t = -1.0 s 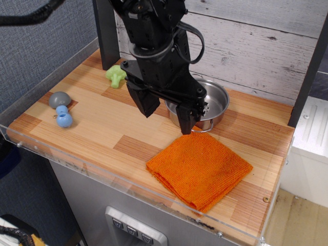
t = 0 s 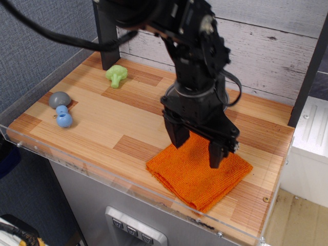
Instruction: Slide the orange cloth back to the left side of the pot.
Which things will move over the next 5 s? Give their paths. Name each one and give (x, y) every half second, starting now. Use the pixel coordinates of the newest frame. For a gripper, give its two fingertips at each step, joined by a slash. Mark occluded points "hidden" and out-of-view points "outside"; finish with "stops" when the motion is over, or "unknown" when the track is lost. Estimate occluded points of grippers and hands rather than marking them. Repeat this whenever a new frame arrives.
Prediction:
orange cloth: (199, 170) (199, 170) (199, 171) (199, 171) (187, 163) (148, 145) (113, 128) (117, 109) (130, 94) (134, 94) (139, 98)
steel pot: (197, 104) (197, 104) (197, 104) (197, 104) (196, 104) (195, 103) (195, 103) (195, 103) (196, 104) (201, 105) (209, 107)
green toy broccoli: (116, 75) (116, 75) (116, 75) (116, 75) (116, 75) (116, 75) hidden hidden hidden hidden (126, 64)
black robot gripper: (178, 147)/(214, 167) (183, 161)/(218, 183) (184, 169)/(217, 190) (184, 169)/(217, 190) (172, 162)/(206, 180) (135, 146)/(167, 160) (101, 132)/(132, 141) (106, 113)/(136, 120) (119, 95)/(148, 102) (124, 91)/(153, 98) (131, 76)/(162, 84)

